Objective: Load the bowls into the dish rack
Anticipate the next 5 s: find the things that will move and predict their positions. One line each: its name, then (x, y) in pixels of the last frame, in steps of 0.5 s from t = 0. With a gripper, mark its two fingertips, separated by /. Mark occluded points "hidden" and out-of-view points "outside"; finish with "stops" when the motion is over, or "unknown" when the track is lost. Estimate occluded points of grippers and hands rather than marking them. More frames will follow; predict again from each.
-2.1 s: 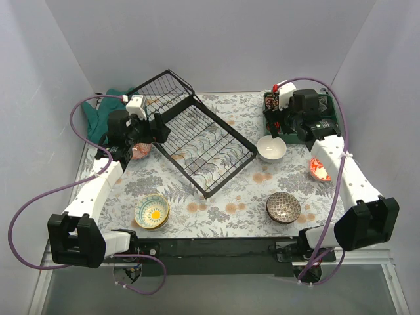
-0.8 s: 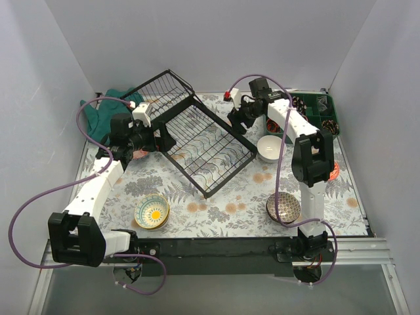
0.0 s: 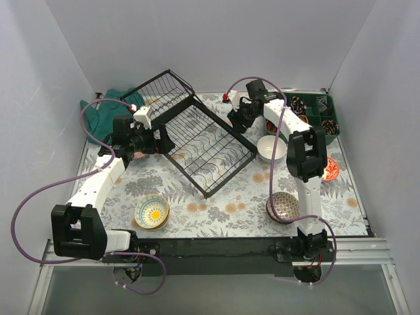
black wire dish rack: (192, 133) (192, 133) (195, 140) (194, 142) (196, 144) (201, 143) (205, 138) (208, 134) (211, 130) stops
robot's left gripper: (155, 144)/(175, 145) (154, 148)/(173, 149) (140, 152)/(162, 151) (156, 158)/(157, 158) (159, 157)/(160, 157) (165, 146)/(165, 146) (167, 137)/(168, 137) (174, 130)/(175, 130) (177, 127)/(178, 127) (173, 131)/(178, 132) (148, 123)/(166, 127)
robot's right gripper: (234, 132)/(239, 125) (234, 135)/(237, 131) (241, 140)/(241, 140) (239, 146)/(239, 146) (241, 152)/(241, 152) (241, 157)/(246, 155) (238, 164)/(240, 164) (240, 162)/(242, 161) (244, 158)/(246, 157) (246, 156)/(248, 154) (237, 144)/(248, 135)

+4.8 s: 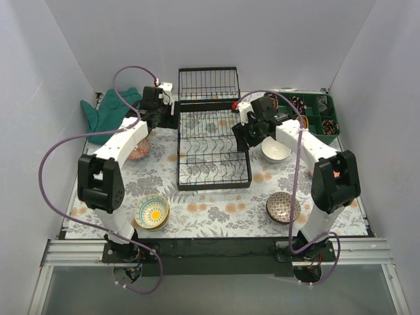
blue zigzag bowl with red interior: (138, 148) (135, 149) (134, 149) (132, 147) (167, 129) (213, 125) (230, 129) (233, 130) (236, 132) (236, 135) (236, 138)
robot's left gripper: (160, 121)/(177, 124) (132, 142)/(148, 146) (138, 154)/(149, 158) (140, 153)/(141, 153) (177, 119)/(179, 120) (207, 131)/(208, 130) (225, 125)/(226, 124) (229, 129)/(229, 128) (233, 129)/(234, 128) (233, 132)/(233, 131) (233, 138)/(235, 133)
robot's right gripper: (238, 149)/(248, 143) (238, 150)/(249, 141) (238, 154)/(248, 145) (239, 155)/(248, 146) (246, 152)/(256, 144) (274, 140)/(286, 137) (274, 140)/(287, 137) (275, 141)/(288, 137) (275, 142)/(287, 138) stops

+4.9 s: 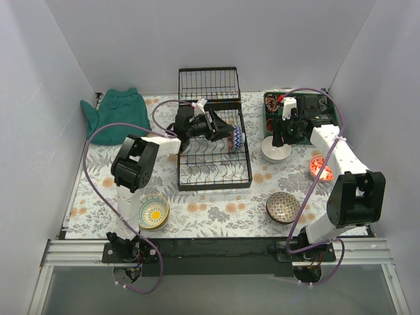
robot's left gripper: (230, 134)/(234, 129) (201, 129)/(210, 130) (161, 185)/(169, 194) (160, 207)/(166, 215) (161, 213)/(167, 220) (163, 217)/(165, 219) (160, 213)/(161, 215) (158, 212)/(163, 218) (158, 216)/(164, 224) (159, 217)/(166, 226) (164, 223)/(165, 226)

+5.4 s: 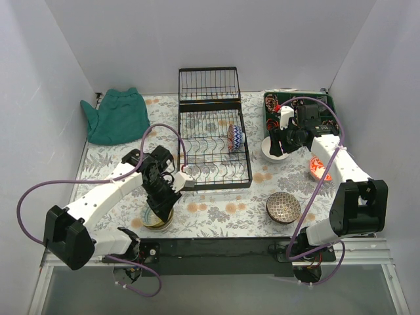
yellow and teal patterned bowl: (157, 211) (157, 201) (159, 192) (154, 182) (143, 172) (136, 167) hidden hidden (190, 118) (213, 134) (221, 135)
robot's left gripper: (165, 219)/(167, 221) (163, 203)/(164, 205) (163, 194)/(164, 195) (161, 185)/(162, 186) (145, 175)/(146, 176) (142, 173)/(143, 174) (139, 175)/(142, 178) (144, 155)/(145, 156) (193, 125)/(194, 126) (212, 129)/(212, 129) (218, 131)/(218, 131)

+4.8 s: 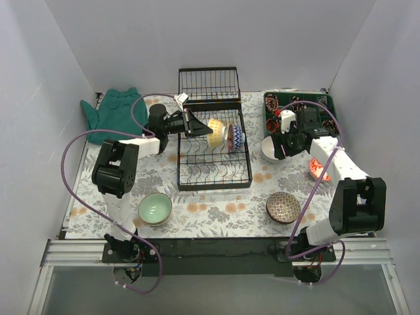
yellow and teal patterned bowl: (217, 133) (224, 138) (227, 138) (228, 138) stops
pale green bowl: (155, 209) (155, 209) (155, 209) (155, 209) (155, 209) (155, 209) (155, 209) (155, 209) (153, 206) (154, 199) (163, 183)
robot's left gripper: (213, 131)/(213, 131) (221, 134)/(221, 134) (225, 134)/(225, 134) (225, 135)/(226, 133) (222, 135)/(224, 132) (216, 133)/(220, 130) (182, 147)/(189, 154) (167, 213)/(169, 223) (161, 216)/(163, 222) (160, 210)/(161, 212) (168, 191)/(169, 192)
robot's right gripper: (276, 155)/(288, 150) (276, 156)/(288, 151) (275, 158)/(287, 153) (275, 157)/(287, 152) (273, 154)/(284, 149) (273, 153)/(285, 148) (273, 153)/(285, 147) (272, 154)/(284, 149) (274, 162)/(285, 156) (274, 167)/(286, 161) (274, 167)/(286, 161)

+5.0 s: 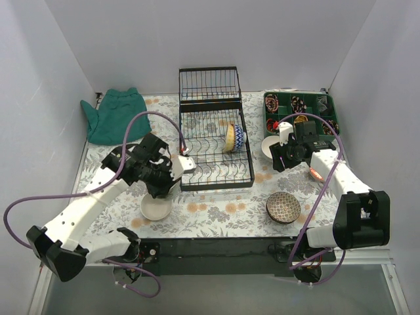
pale green bowl: (163, 183) (196, 157) (212, 142) (221, 136) stops
robot's left gripper: (167, 192)/(167, 194) (205, 149)/(206, 150) (211, 129)/(212, 128) (215, 131)/(216, 130) (215, 131)/(215, 131) (213, 134)/(216, 129) (188, 125)/(193, 123) (157, 187)/(162, 196) (149, 211)/(151, 221) (152, 214)/(153, 219) (155, 188)/(156, 190)

